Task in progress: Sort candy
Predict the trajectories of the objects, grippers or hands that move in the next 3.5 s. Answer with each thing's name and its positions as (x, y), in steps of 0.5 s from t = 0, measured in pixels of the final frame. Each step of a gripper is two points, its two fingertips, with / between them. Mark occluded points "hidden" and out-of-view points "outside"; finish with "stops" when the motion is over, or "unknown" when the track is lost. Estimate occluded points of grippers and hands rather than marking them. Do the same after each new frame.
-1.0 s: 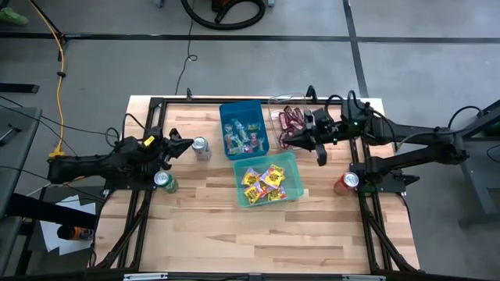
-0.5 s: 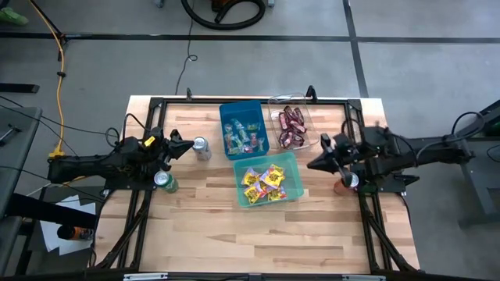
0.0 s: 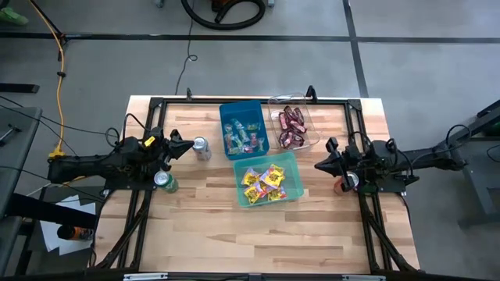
robot's left gripper: (195, 144)/(195, 144) (197, 148)/(197, 148) (198, 154)/(198, 154) stops

